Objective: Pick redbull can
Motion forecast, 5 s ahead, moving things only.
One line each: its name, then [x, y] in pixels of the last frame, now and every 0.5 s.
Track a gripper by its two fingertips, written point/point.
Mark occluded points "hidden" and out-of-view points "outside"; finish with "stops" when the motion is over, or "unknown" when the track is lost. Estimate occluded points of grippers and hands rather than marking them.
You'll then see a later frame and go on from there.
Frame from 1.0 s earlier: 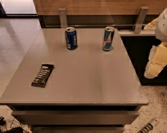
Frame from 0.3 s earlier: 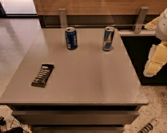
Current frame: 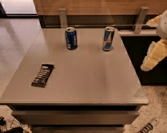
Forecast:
robot gripper: [144, 68]/[147, 24] [135, 56]/[147, 19] [123, 47]/[138, 18] [115, 47]/[131, 24] [110, 47]/[127, 26] [107, 47]/[125, 27] [104, 46]/[123, 27] [105, 44]/[120, 29] [104, 42]/[115, 30] [104, 39]/[112, 32] [104, 38]/[110, 33]

